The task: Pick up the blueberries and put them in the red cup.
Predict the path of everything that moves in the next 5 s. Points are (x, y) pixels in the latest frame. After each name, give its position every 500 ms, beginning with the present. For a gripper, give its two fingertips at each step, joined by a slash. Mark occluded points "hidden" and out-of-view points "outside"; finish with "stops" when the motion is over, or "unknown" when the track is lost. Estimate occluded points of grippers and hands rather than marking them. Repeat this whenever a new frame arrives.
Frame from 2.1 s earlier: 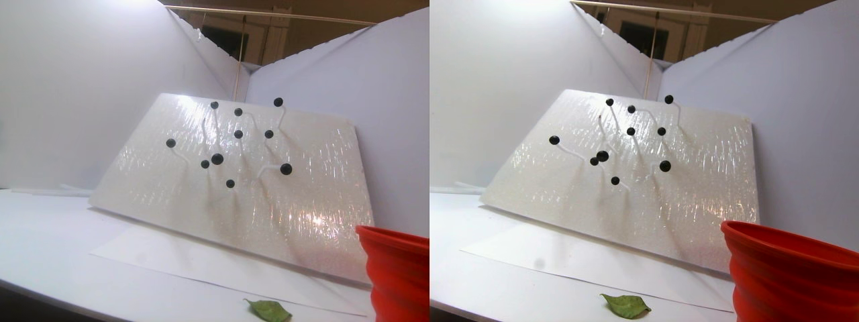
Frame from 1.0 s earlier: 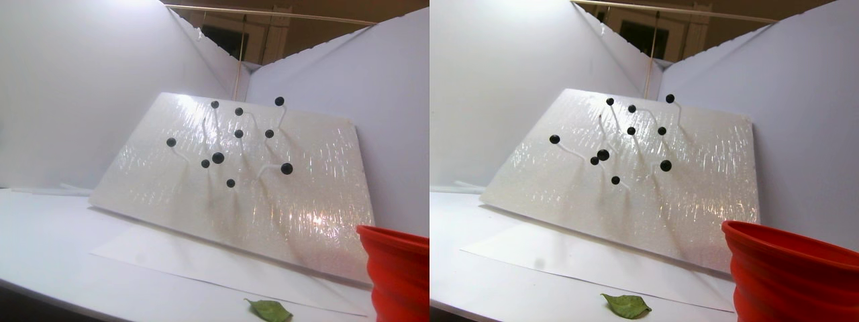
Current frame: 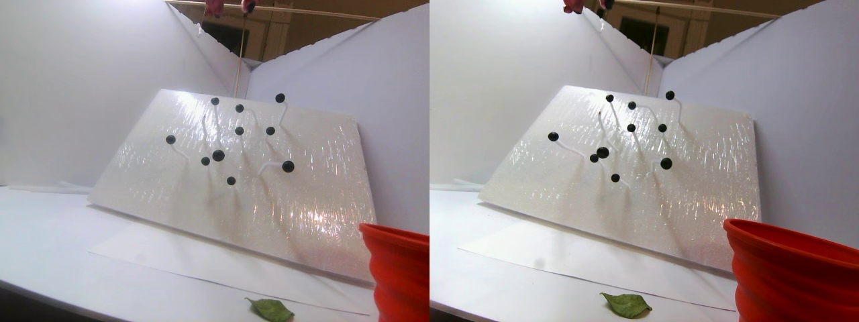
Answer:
black gripper with pink tips: (215, 15)/(247, 12) (216, 44)/(247, 40) (217, 68)/(248, 64) (215, 85)/(246, 80) (212, 102)/(242, 98) (207, 111)/(236, 109) (206, 123)/(235, 120) (205, 135)/(234, 132) (204, 144)/(231, 141) (203, 151)/(230, 148) (205, 155)/(231, 153)

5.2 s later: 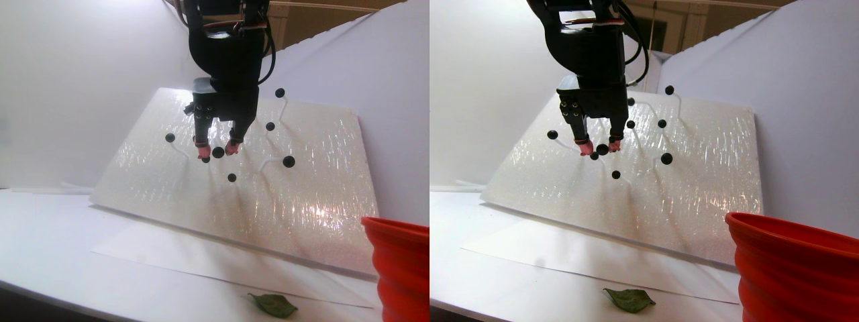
dark blueberry: (219, 153) (219, 153) (219, 153) (221, 153) (221, 149) (224, 140) (243, 131) (277, 123) (318, 121) (361, 118) (394, 112)
black gripper with pink tips: (205, 157)/(231, 154) (206, 157)/(231, 154) (207, 158)/(231, 154) (209, 158)/(231, 154) (210, 154)/(230, 151) (213, 143)/(234, 140) (232, 134)/(254, 130) (266, 127)/(289, 123) (305, 125)/(333, 119) (343, 125)/(378, 119) (374, 119)/(411, 111)

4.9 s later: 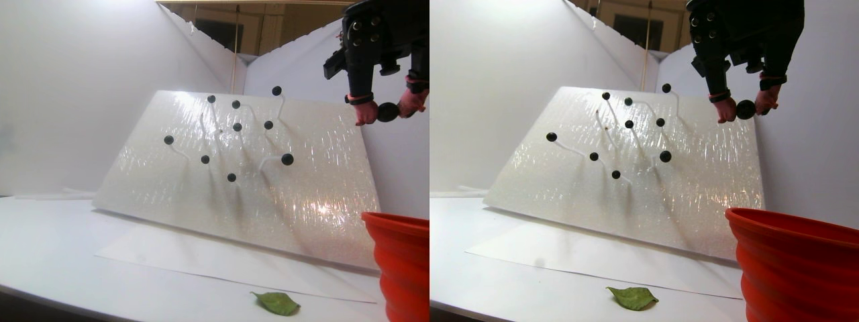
dark blueberry: (388, 111) (419, 117) hidden hidden hidden hidden hidden hidden hidden hidden hidden
black gripper with pink tips: (368, 118)/(407, 110) (399, 123)/(428, 115) (398, 131)/(428, 123) (384, 129)/(421, 120) (342, 111)/(384, 102) (317, 106)/(354, 98) (302, 113)/(337, 106) (288, 121)/(321, 114) (277, 134)/(309, 128) (270, 148)/(302, 142) (268, 153)/(299, 145)

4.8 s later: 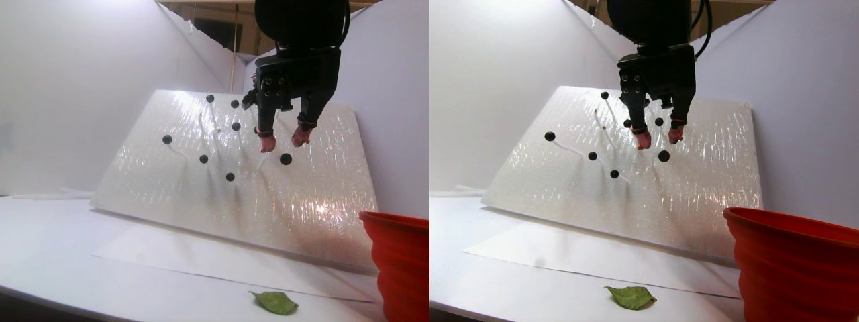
dark blueberry: (286, 160) (286, 160) (286, 160) (286, 160) (286, 160) (286, 160) (286, 160) (285, 160) (285, 161) (286, 162) (305, 152)
black gripper with pink tips: (267, 149)/(299, 142) (268, 158)/(299, 150) (270, 161)/(299, 154) (271, 162)/(299, 155) (272, 163)/(299, 156) (272, 166)/(299, 158) (272, 169)/(299, 160) (272, 167)/(297, 159) (273, 167)/(297, 160) (275, 169)/(297, 162) (294, 158)/(317, 150)

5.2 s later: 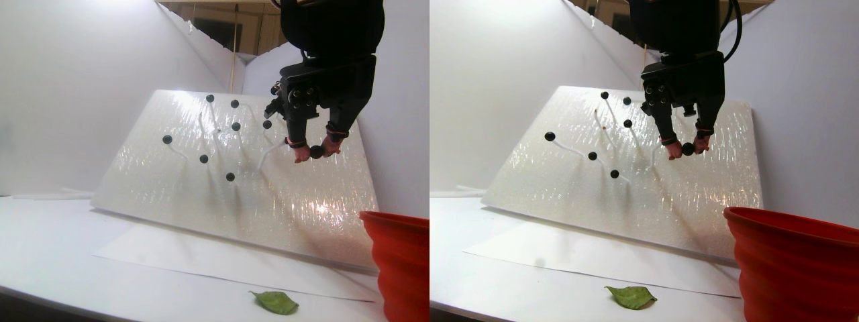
dark blueberry: (317, 152) (362, 140) (405, 138) hidden hidden hidden hidden hidden hidden hidden hidden
black gripper with pink tips: (305, 157)/(329, 149) (346, 146)/(377, 138) (387, 145)/(414, 136) (404, 148)/(428, 139) (391, 150)/(428, 141) (345, 122)/(384, 114) (311, 102)/(346, 94) (285, 103)/(315, 96) (259, 107)/(287, 102) (247, 109)/(274, 105) (239, 110)/(264, 107)

